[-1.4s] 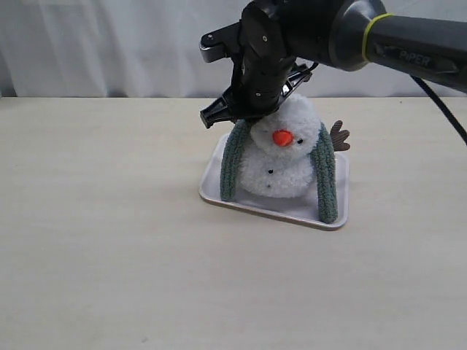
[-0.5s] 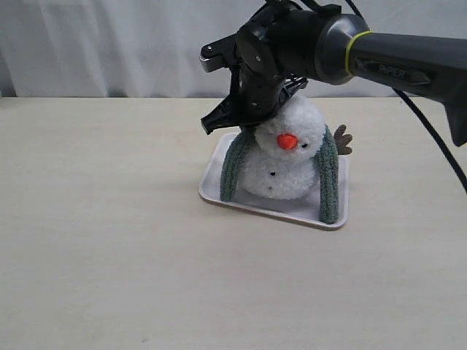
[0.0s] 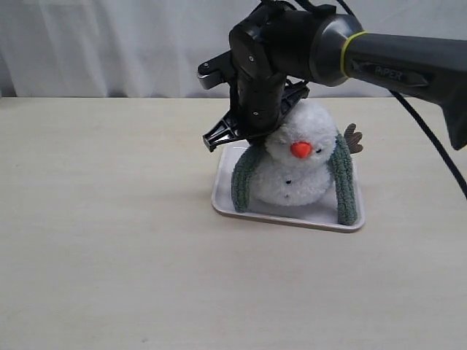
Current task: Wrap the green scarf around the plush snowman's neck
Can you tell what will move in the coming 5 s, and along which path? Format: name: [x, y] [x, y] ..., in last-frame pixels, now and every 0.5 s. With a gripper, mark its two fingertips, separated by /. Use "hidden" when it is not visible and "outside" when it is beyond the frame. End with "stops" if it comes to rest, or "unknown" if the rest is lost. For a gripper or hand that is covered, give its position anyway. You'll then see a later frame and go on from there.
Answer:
green knitted scarf: [295, 175] [294, 173] [294, 170] [294, 168] [295, 166] [297, 165] [309, 165] [313, 167] stops
robot's right gripper: [251, 143]/[254, 142] [202, 190]/[238, 178] [226, 205]/[260, 196] [221, 192]/[246, 188] [215, 196]/[240, 192] [230, 194]/[233, 193] [271, 205]/[274, 204] [296, 215]/[298, 213] [296, 232]/[318, 217] [265, 150]/[296, 139] [248, 96]/[264, 90]

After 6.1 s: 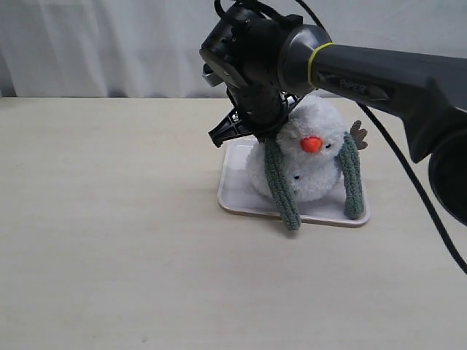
green knitted scarf: [312, 171] [311, 169] [311, 169] [311, 169] [311, 170] [312, 171] [315, 173] [310, 175] [300, 176] stops
robot's right gripper: [270, 134]/[272, 132] [246, 80]/[250, 78] [351, 102]/[395, 89] [373, 182]/[407, 173] [340, 189]/[369, 178] [340, 199]/[355, 194] [355, 204]/[358, 203] [330, 224]/[333, 225] [296, 208]/[298, 209] [278, 233]/[311, 235] [282, 283]/[316, 287]

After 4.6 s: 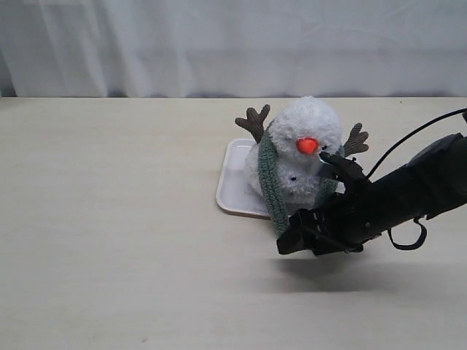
robot's right gripper: [279, 246]/[312, 249] [292, 280]/[328, 282] [381, 257]/[416, 254] [360, 228]/[364, 226] [386, 162]/[390, 162] outside outside outside outside outside outside

